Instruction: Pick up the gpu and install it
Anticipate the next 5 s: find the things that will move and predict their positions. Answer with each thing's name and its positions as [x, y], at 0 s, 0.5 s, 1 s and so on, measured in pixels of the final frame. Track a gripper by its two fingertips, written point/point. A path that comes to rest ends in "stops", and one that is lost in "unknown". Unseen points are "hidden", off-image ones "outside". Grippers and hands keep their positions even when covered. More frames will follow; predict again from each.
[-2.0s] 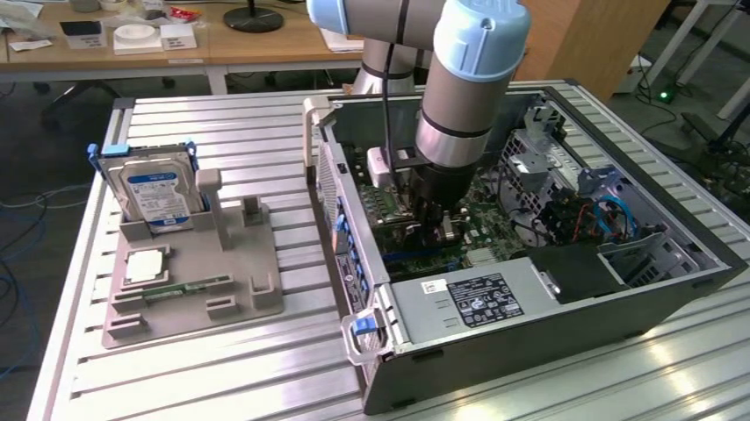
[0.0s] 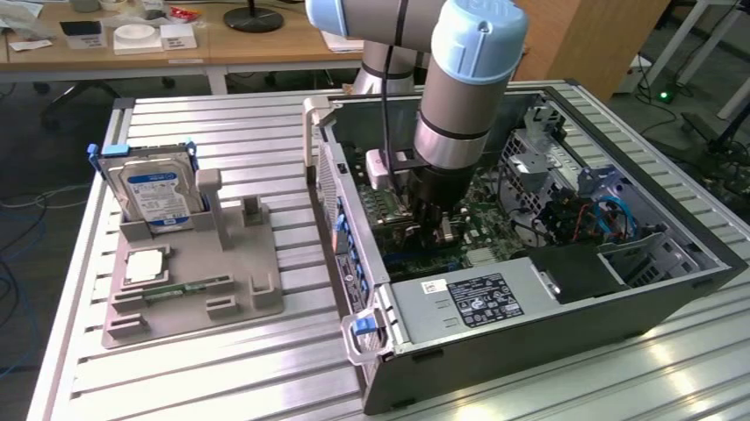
gripper: [417, 241]/[421, 252] [417, 241]/[421, 252] [417, 242]/[420, 253] [417, 243]/[420, 253] [416, 244]/[420, 255] [416, 244]/[420, 255] [416, 244]/[420, 255] [416, 241]/[421, 256] [419, 233]/[424, 248] [422, 223]/[428, 238] [424, 218]/[430, 233]

